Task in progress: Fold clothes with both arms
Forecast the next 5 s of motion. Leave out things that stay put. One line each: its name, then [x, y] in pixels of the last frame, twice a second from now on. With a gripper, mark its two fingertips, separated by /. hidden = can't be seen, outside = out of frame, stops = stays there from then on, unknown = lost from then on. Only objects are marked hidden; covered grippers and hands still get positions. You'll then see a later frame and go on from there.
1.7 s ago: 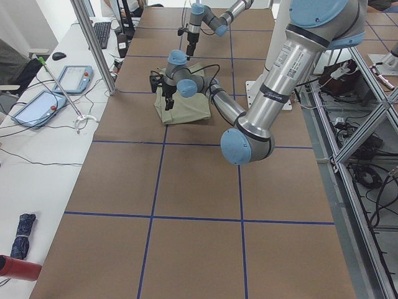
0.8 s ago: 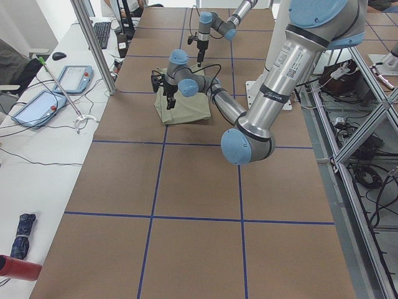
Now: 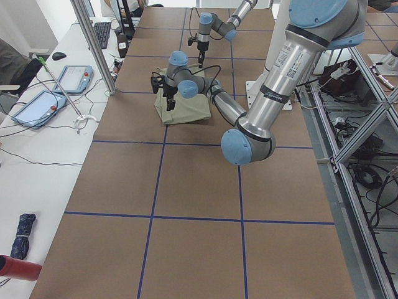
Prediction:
olive green garment: [182, 94] [187, 90] [195, 85] [209, 80] [213, 78] [213, 78] [213, 78] [213, 78] [213, 78] [212, 78] [206, 82]
robot's left gripper: [168, 111]/[165, 98] [168, 111]/[165, 98] [168, 110]/[165, 97] [168, 109]/[165, 96] [178, 107]/[175, 94] [206, 103]/[201, 91] [224, 104]/[218, 93] [221, 107]/[215, 97] [220, 106]/[215, 97] [216, 102]/[216, 101] [201, 103]/[200, 102]
robot's right gripper: [200, 69]/[201, 67] [203, 66]/[203, 65] [222, 61]/[222, 61] [242, 57]/[242, 57] [238, 54]/[238, 52] [217, 44]/[219, 42] [208, 41]/[210, 40] stops

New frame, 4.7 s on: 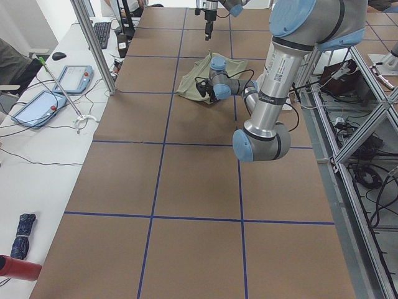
olive green garment: [211, 78] [202, 85] [193, 91] [186, 94] [180, 95] [175, 97] stops
robot's left gripper: [212, 102]/[211, 101] [190, 104]/[189, 103] [165, 104]/[165, 103] [143, 98]/[143, 97] [138, 96]/[137, 90] [134, 94]/[133, 81] [146, 99]/[146, 85] [165, 98]/[165, 85] [169, 99]/[170, 86] stops
robot's right gripper: [207, 41]/[209, 40] [207, 41]/[209, 39] [206, 41]/[208, 39] [206, 41]/[208, 39] [204, 41]/[207, 39] [202, 42]/[204, 40] [201, 54]/[203, 51] [201, 72]/[200, 65] [207, 82]/[205, 73] stops

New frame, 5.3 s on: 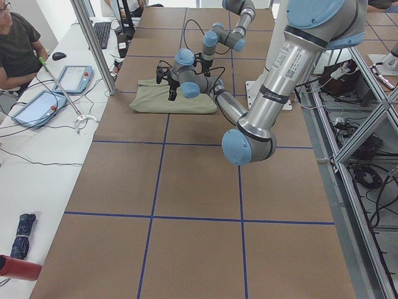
robot's right gripper: [205, 82]/[203, 73] [202, 77]/[199, 68] [196, 72]/[194, 63] [185, 77]/[183, 67] [188, 83]/[186, 73] [191, 84]/[188, 75] [191, 83]/[189, 73] [189, 79]/[187, 70] [190, 75]/[189, 66] [185, 73]/[183, 64] [178, 79]/[176, 70]

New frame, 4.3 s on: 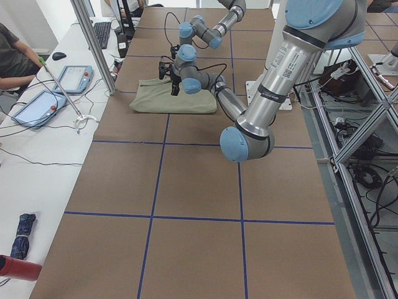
robot's left gripper: [173, 95]/[172, 81] [173, 95]/[172, 81] [173, 95]/[173, 81] [173, 95]/[173, 81] [173, 93]/[173, 79] [174, 87]/[174, 72] [174, 86]/[175, 71] stops
robot's right gripper: [188, 74]/[187, 65] [180, 76]/[178, 67] [176, 81]/[174, 72] [174, 80]/[172, 70] [171, 76]/[169, 66] [169, 75]/[167, 66] [163, 78]/[162, 69] [160, 82]/[158, 73] [160, 83]/[158, 73] [159, 81]/[158, 72] [157, 77]/[156, 67]

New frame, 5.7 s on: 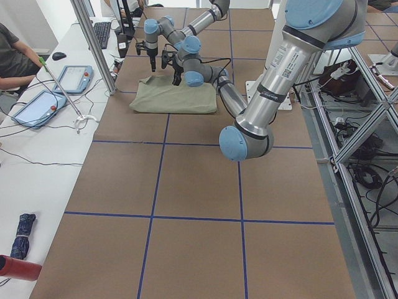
robot's left gripper: [174, 84]/[175, 69] [174, 84]/[174, 70] [174, 84]/[174, 69] [174, 84]/[175, 69] [174, 84]/[174, 70] [174, 85]/[174, 70] [185, 93]/[183, 79] [208, 104]/[203, 91] [222, 111]/[215, 100] [218, 112]/[212, 102] [216, 112]/[210, 103]
robot's right gripper: [154, 71]/[153, 63] [153, 80]/[151, 71] [153, 83]/[151, 74] [150, 82]/[149, 73] [146, 77]/[145, 67] [144, 74]/[143, 64] [154, 68]/[153, 60] [175, 66]/[174, 59] [184, 66]/[183, 59] stops

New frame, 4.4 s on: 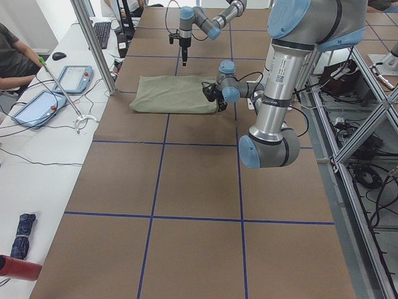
robot's left gripper: [219, 112]/[213, 102] [216, 112]/[210, 103] [215, 112]/[209, 104] [213, 112]/[209, 105] [213, 110]/[209, 105] [212, 106]/[212, 105] [213, 100]/[213, 100] stops
robot's right gripper: [184, 66]/[184, 60] [185, 66]/[184, 60] [184, 66]/[184, 60] [184, 66]/[184, 60] [185, 66]/[184, 60] [185, 66]/[185, 60] [195, 70]/[197, 65] [211, 81]/[215, 74] [212, 84]/[218, 77] stops

